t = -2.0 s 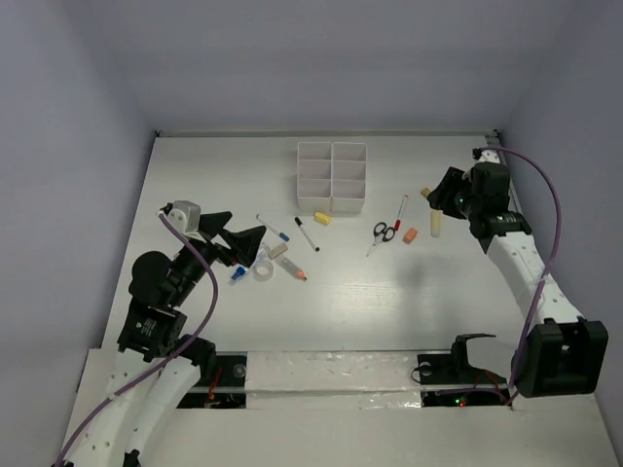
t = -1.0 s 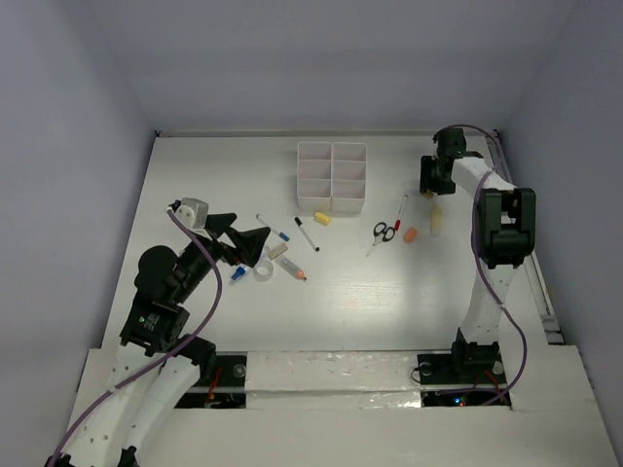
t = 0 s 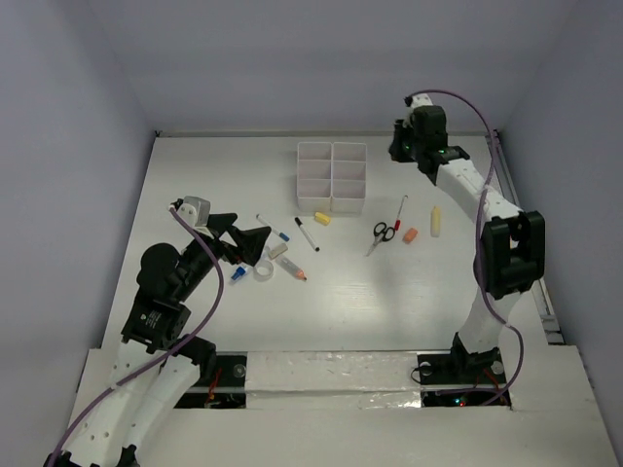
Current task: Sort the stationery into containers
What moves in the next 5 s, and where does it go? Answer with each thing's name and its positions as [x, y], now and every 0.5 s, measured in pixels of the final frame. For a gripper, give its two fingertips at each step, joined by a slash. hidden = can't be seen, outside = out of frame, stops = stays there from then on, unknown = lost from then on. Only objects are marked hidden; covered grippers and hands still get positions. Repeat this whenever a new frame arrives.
robot's right gripper: [392, 150]/[396, 150] [351, 134]/[355, 134] [347, 132]/[351, 132] [349, 141]/[353, 141] [348, 142]/[357, 142] [340, 150]/[345, 150] [273, 231]/[286, 222] [278, 258]/[294, 246] [272, 254]/[290, 241] stops

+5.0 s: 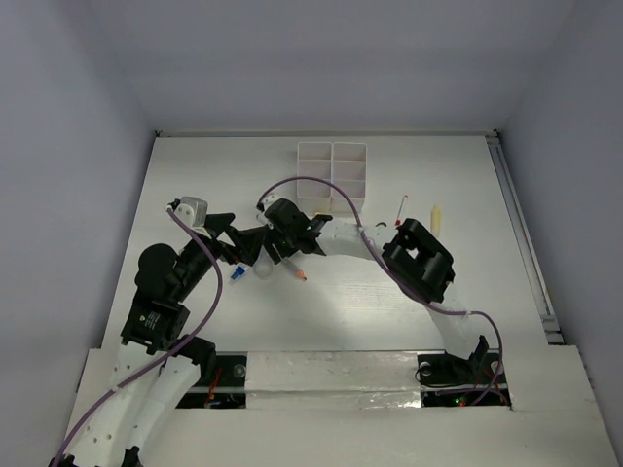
clear tape roll: [263, 270] [263, 270] [263, 270] [263, 270] [263, 270] [263, 270] [263, 270] [263, 270] [263, 270] [267, 260] [274, 233]
robot's left gripper: [235, 214]/[267, 226] [235, 214]/[267, 226] [235, 214]/[267, 226] [236, 214]/[268, 226] [239, 214]/[270, 227] [238, 214]/[270, 226] [226, 211]/[260, 219] [214, 211]/[249, 215] stops
robot's right gripper: [272, 254]/[289, 242] [275, 252]/[289, 242] [287, 206]/[303, 198] [336, 145]/[354, 145] [341, 143]/[358, 144] [339, 144]/[360, 144] [283, 215]/[289, 211] [271, 268]/[277, 263] [265, 266]/[273, 260] [272, 264]/[273, 264] [280, 228]/[281, 227]

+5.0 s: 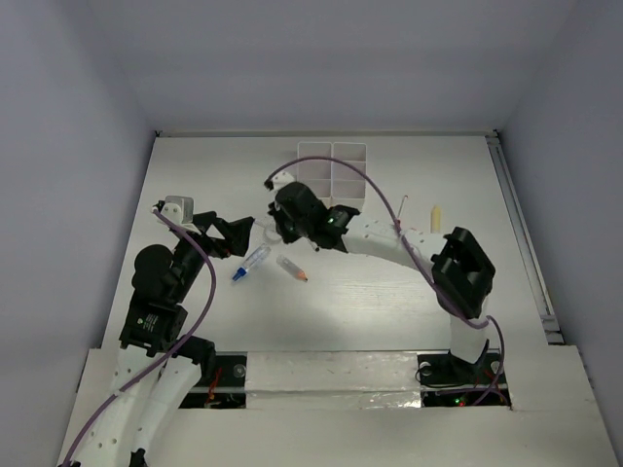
robot's left gripper: [216, 211]/[251, 216] [216, 211]/[252, 217] [217, 212]/[252, 217] [218, 212]/[253, 217] [218, 212]/[253, 217] [218, 212]/[253, 217] [218, 212]/[253, 217] [204, 211]/[240, 210] [152, 209]/[190, 198] [162, 211]/[201, 201] [167, 215]/[205, 206]
robot's right gripper: [280, 227]/[281, 227] [320, 147]/[321, 147] [320, 142]/[321, 141] [321, 135]/[322, 135] [321, 137]/[322, 137] [320, 143]/[327, 140] [315, 145]/[326, 140] [273, 193]/[280, 176] [245, 269]/[244, 242] [257, 278]/[253, 252] [239, 266]/[238, 256]

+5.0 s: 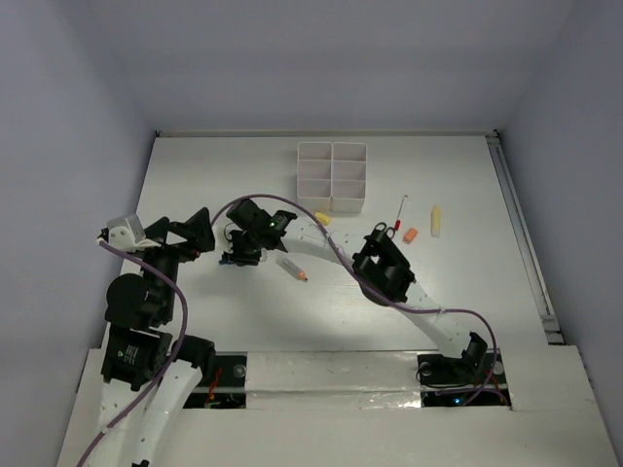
clear bottle with blue cap: [241, 259] [246, 198] [302, 142] [305, 148] [311, 146] [313, 150] [315, 153] hidden hidden hidden [320, 173]
robot's left gripper: [166, 216]/[204, 207] [167, 218]/[204, 209] [176, 214]/[213, 207] [182, 212]/[219, 206] [186, 211]/[223, 206] [187, 211]/[225, 206] [188, 211]/[225, 206] [188, 211]/[225, 206] [188, 210]/[225, 206] [186, 211]/[224, 208] [188, 214]/[226, 215]
robot's right gripper: [238, 266]/[237, 256] [228, 221]/[232, 211] [294, 141]/[302, 135] [298, 148]/[307, 143] [304, 145]/[313, 141] [307, 148]/[315, 145] [309, 151]/[318, 148] [310, 154]/[321, 150] [313, 157]/[327, 151] [348, 159]/[348, 159] [384, 227]/[392, 228]

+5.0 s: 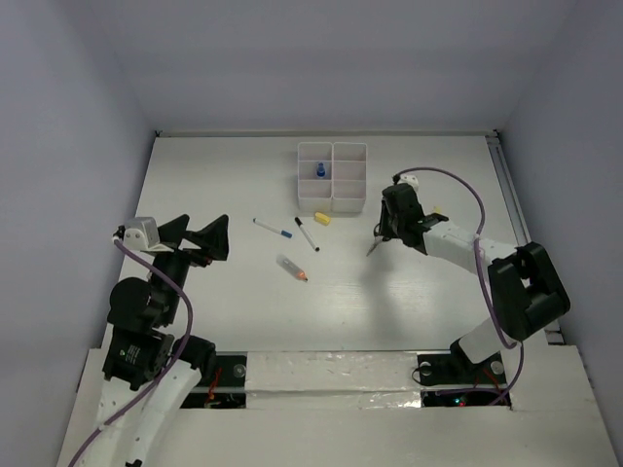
black-handled scissors: [381, 236] [380, 236] [379, 237] [379, 237] [379, 236] [374, 219] [367, 187] [359, 155] [354, 153] [350, 155] hidden
robot's left gripper: [188, 214]/[225, 214] [191, 214]/[228, 216] [194, 214]/[232, 216] [196, 213]/[233, 215] [197, 213]/[234, 215] [196, 213]/[233, 214] [197, 212]/[235, 213] stops
robot's right gripper: [382, 225]/[390, 226] [395, 233]/[400, 234] [393, 230]/[399, 231] [388, 231]/[394, 232] [389, 225]/[392, 225] [390, 223]/[390, 223] [398, 174]/[398, 174] [374, 143]/[374, 143] [365, 137]/[365, 137] [360, 146]/[360, 146] [350, 150]/[360, 146]

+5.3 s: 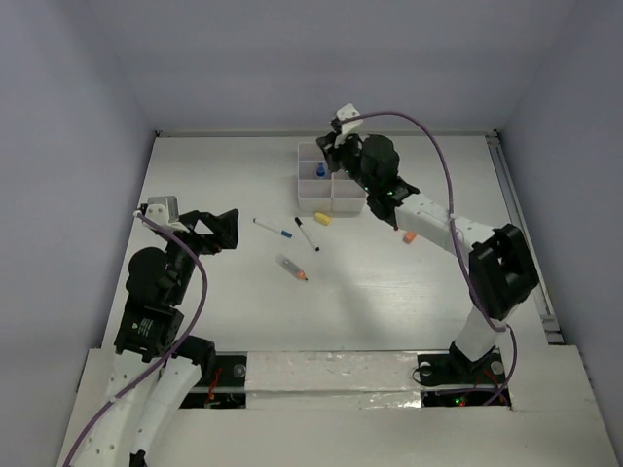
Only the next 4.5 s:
white marker with blue cap: [273, 228] [269, 230] [266, 232] [264, 236] [262, 239] [260, 242] [277, 211] [301, 170] [329, 154] [350, 158]
robot's right gripper: [315, 141]/[315, 141] [263, 210]/[273, 200] [258, 230]/[267, 217] [257, 228]/[266, 217] [252, 219]/[268, 205] [254, 242]/[261, 235] [250, 236]/[250, 236] [277, 171]/[277, 171] [340, 155]/[340, 155] [349, 157]/[349, 157]

